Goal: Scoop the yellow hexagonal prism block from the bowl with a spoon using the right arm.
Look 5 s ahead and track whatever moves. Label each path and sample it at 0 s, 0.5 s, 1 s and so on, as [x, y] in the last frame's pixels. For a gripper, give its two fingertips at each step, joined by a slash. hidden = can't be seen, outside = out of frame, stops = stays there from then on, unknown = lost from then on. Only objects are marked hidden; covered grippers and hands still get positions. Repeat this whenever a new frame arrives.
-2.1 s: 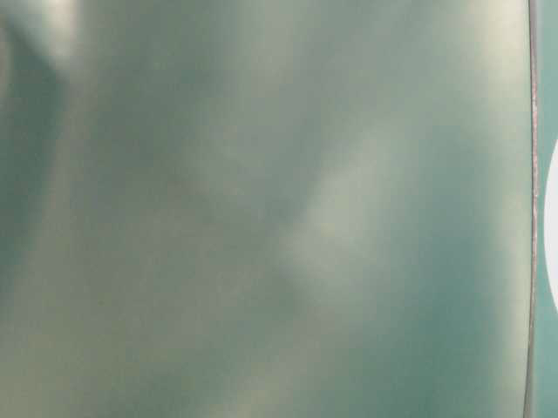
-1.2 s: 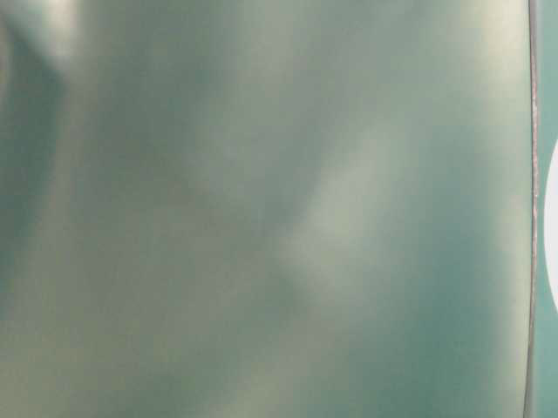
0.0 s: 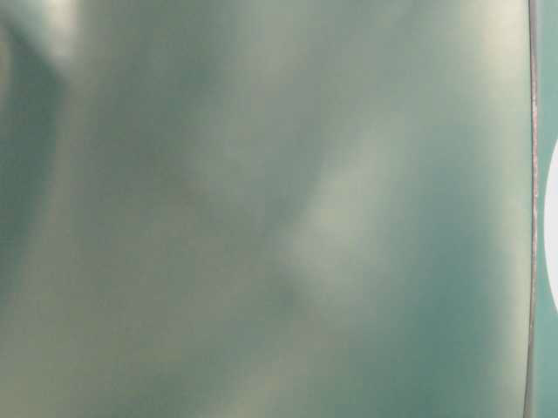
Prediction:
red plastic spoon: hidden hidden hidden hidden hidden hidden hidden hidden hidden [529, 107] [536, 116]
robot's right gripper: outside outside outside outside outside outside outside outside [504, 4]/[499, 22] [456, 49]/[461, 59] [500, 96]/[500, 99]

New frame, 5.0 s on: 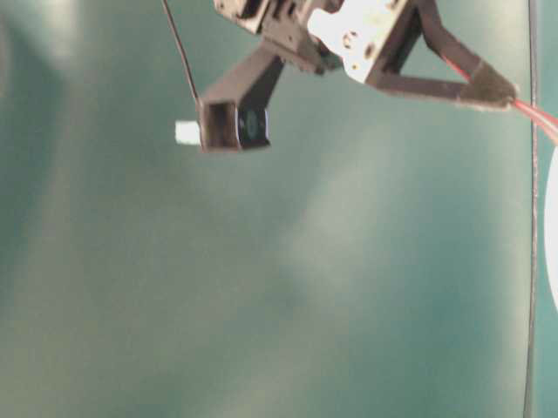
red plastic spoon: [536, 117] [549, 111] hidden hidden [549, 211] [546, 219] [541, 233] [529, 244] [518, 254] [450, 255] [290, 240]
yellow hexagonal prism block: hidden hidden hidden hidden hidden hidden hidden hidden hidden [462, 313] [284, 290]
robot's right gripper: [502, 97]/[501, 101] [546, 111]/[536, 110] outside outside/[555, 186] [550, 213]/[537, 204] [502, 224]/[495, 214] [501, 225]/[494, 215] [515, 220]/[506, 211] [535, 222]/[523, 212] [409, 222]/[410, 214] [234, 193]/[254, 189]

